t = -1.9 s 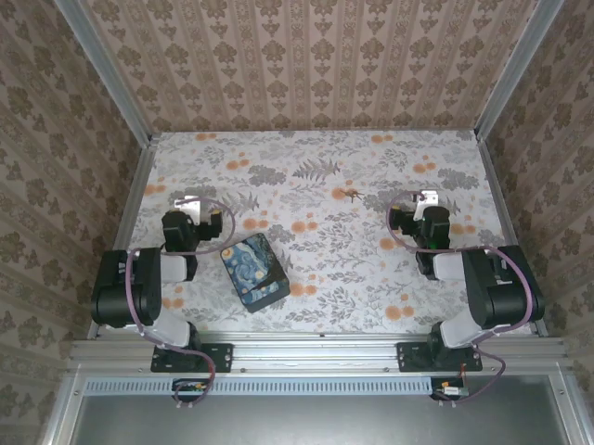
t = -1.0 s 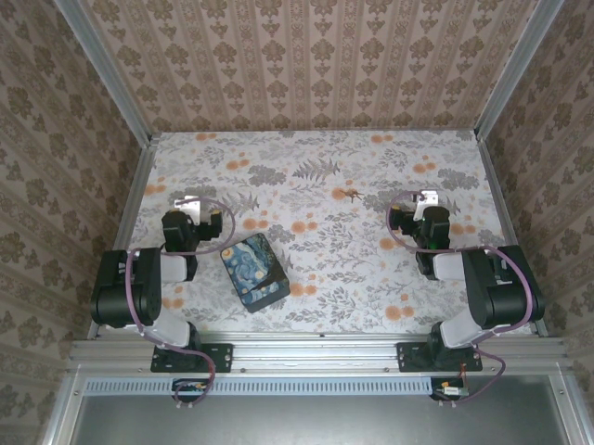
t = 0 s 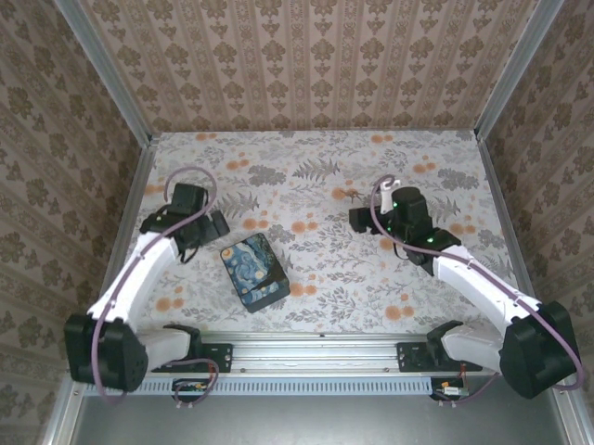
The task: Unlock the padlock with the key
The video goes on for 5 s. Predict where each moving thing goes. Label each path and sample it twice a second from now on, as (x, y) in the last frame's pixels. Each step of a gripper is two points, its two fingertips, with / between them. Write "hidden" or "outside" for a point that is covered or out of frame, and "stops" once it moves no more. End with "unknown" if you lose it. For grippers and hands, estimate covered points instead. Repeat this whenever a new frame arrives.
blue Starry Night tin box: (255, 273) (270, 265) (288, 229) (285, 222) stops
small keys on a ring: (354, 195) (354, 195) (354, 195) hidden (354, 195) (353, 196) (352, 199) (351, 202) (349, 205) (344, 206) (338, 206)
robot's left gripper: (186, 242)/(218, 227) (238, 267)/(267, 251) (267, 226)/(293, 212) (250, 204)/(281, 197) (235, 217)/(267, 215) (230, 215)/(263, 213) (228, 214)/(260, 213) (219, 212)/(252, 209) (214, 210)/(247, 207) (241, 209)/(272, 209) (292, 206)/(311, 200)
robot's right gripper: (355, 209)/(384, 204) (331, 226)/(357, 219) (311, 240)/(334, 240) (338, 193)/(361, 196) (343, 182)/(362, 183) (336, 189)/(355, 188) (342, 197)/(351, 197) (347, 197)/(352, 197) (347, 197)/(348, 197) (346, 201)/(347, 201) (338, 199)/(339, 199)

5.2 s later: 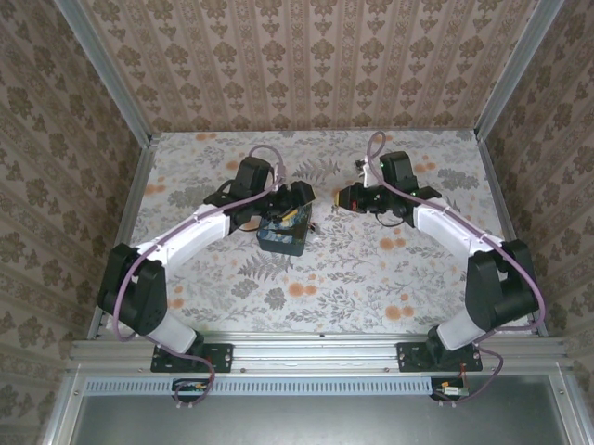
small keys on a ring: (335, 206) (315, 206) (300, 209) (299, 209) (296, 208) (290, 207) (289, 208) (283, 202) (276, 204) (277, 203) (281, 200)
robot's left gripper: (297, 209)/(314, 198) (311, 211)/(320, 185) (306, 211)/(311, 188) (301, 210)/(305, 190) (296, 212)/(299, 190) (289, 204)/(290, 192) (287, 201)/(288, 193) (286, 209)/(287, 195) (276, 204)/(275, 192) (275, 198)/(274, 195) (274, 197)/(274, 197)
robot's right gripper: (335, 200)/(336, 200) (309, 199)/(310, 199) (301, 201)/(301, 202) (300, 202)/(300, 202) (297, 198)/(297, 198) (291, 200)/(292, 201) (291, 202)/(292, 202) (287, 195)/(287, 196) (276, 199)/(276, 199) stops

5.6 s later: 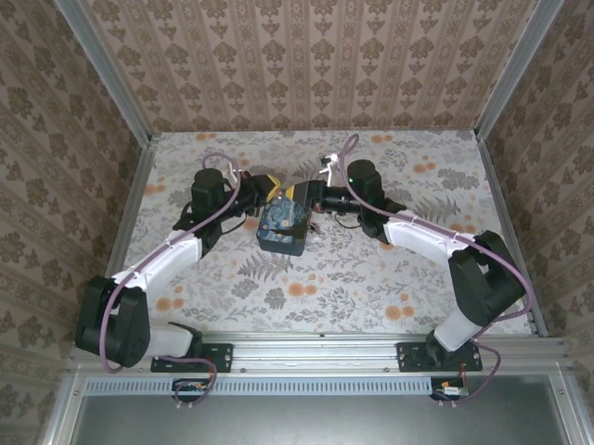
small keys on a ring: (285, 197) (289, 197) (293, 196) (292, 197) (292, 198) (294, 205) (298, 213) (302, 222) (305, 221) (308, 218) (310, 215)
robot's left gripper: (279, 182)/(279, 182) (286, 182)/(286, 181) (294, 182)/(294, 182) (296, 182)/(296, 182) (295, 179)/(295, 179) (275, 185)/(281, 179) (288, 203)/(293, 203) (297, 217)/(301, 217) (299, 217)/(300, 218) (301, 217)/(302, 217) (308, 207)/(308, 207)
robot's right gripper: (287, 193)/(292, 195) (286, 195)/(291, 198) (295, 187)/(301, 190) (292, 190)/(297, 191) (293, 192)/(294, 192) (303, 206)/(303, 206) (305, 222)/(305, 222) (304, 223)/(304, 223) (301, 226)/(302, 226) (304, 231)/(309, 227) (309, 209)/(314, 206)

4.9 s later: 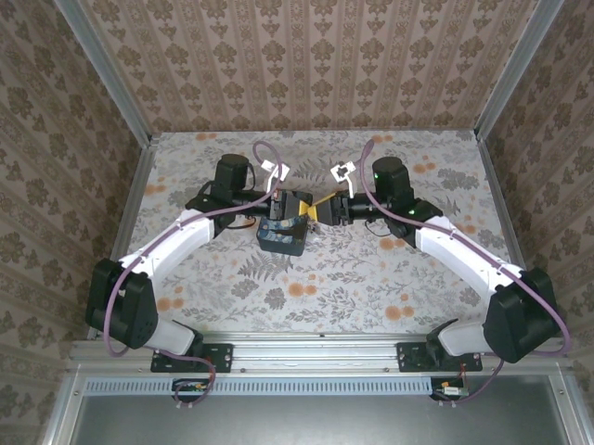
small keys on a ring: (310, 216) (309, 211) (308, 207) (305, 202) (302, 197) (301, 196) (300, 195) (298, 194) (299, 195) (337, 205) (379, 218)
robot's left gripper: (307, 209)/(308, 209) (309, 206)/(309, 206) (306, 201)/(306, 201) (304, 198)/(304, 198) (298, 190)/(298, 190) (297, 189)/(297, 189) (297, 188)/(297, 188) (295, 187)/(295, 187) (291, 189)/(294, 187) (286, 205)/(297, 207) (317, 225)/(321, 245)
robot's right gripper: (308, 211)/(313, 207) (309, 205)/(312, 205) (312, 205)/(315, 205) (312, 194)/(314, 194) (308, 195)/(310, 196) (305, 195)/(307, 196) (301, 194)/(302, 195) (300, 193)/(300, 193) (302, 192)/(302, 192) (339, 201)/(339, 201) (379, 214)/(380, 215)

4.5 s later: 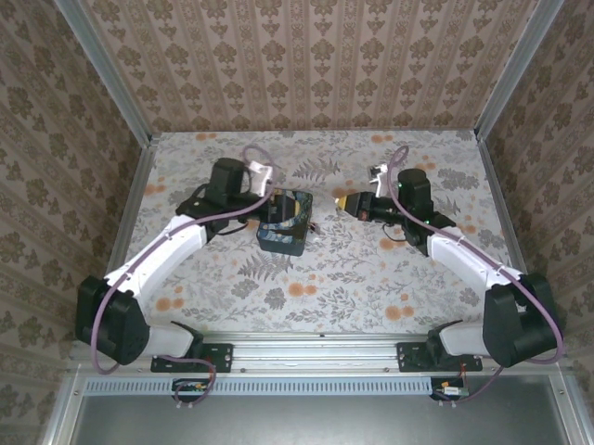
blue Starry Night tin box: (285, 222) (285, 222) (285, 222) (284, 222) (285, 222) (287, 222) (287, 235) (285, 251) (281, 248) stops
small keys on a ring: (337, 205) (379, 218) (394, 233) (396, 235) (396, 233) (395, 230) (381, 227) (359, 226) (343, 222) (332, 216) (329, 217)
robot's left gripper: (287, 205)/(298, 207) (317, 226)/(321, 246) (322, 226)/(322, 247) (317, 223)/(315, 244) (311, 227)/(310, 239) (310, 220)/(310, 228) (309, 211)/(311, 220) (294, 229)/(297, 238) (281, 220)/(291, 238) (279, 215)/(290, 231) (285, 219)/(293, 235)
robot's right gripper: (340, 202)/(340, 202) (379, 215)/(380, 215) (392, 228)/(393, 228) (401, 232)/(401, 233) (397, 234)/(398, 234) (396, 230)/(397, 230) (391, 225)/(391, 225) (359, 226)/(359, 226) (343, 222)/(344, 222) (335, 216)/(335, 216) (332, 217)/(333, 217)

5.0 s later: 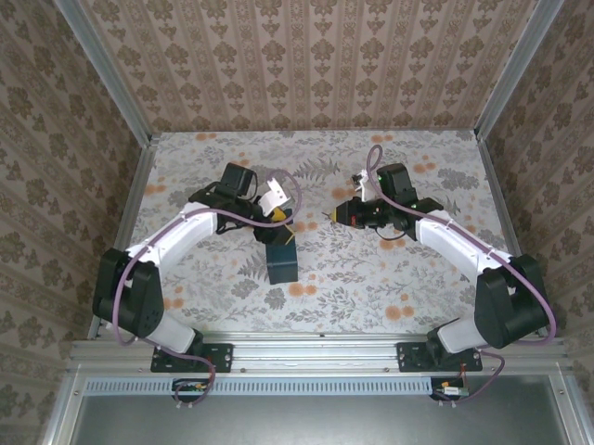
blue Starry Night tin box: (281, 248) (282, 245) (282, 245) (283, 249) (285, 254) (286, 259) stops
small metal padlock: hidden (288, 225) (291, 225) (292, 228) (294, 235) (296, 242) (297, 246) stops
small keys on a ring: (329, 217) (328, 217) (328, 218) (326, 226) (322, 240) (321, 248) (320, 253) (317, 251) (313, 249) stops
robot's left gripper: (285, 219)/(293, 235) (289, 220)/(293, 231) (288, 221)/(293, 236) (294, 228)/(296, 235) (297, 240)/(297, 247) (297, 244)/(296, 252) stops
robot's right gripper: (332, 217)/(333, 217) (332, 218)/(332, 218) (331, 218)/(332, 218) (327, 226)/(327, 226) (325, 242)/(325, 242) (323, 246)/(324, 246) (321, 251)/(321, 251) (319, 249)/(320, 249) (317, 248)/(317, 248) (314, 249)/(314, 249) (312, 250)/(312, 250)

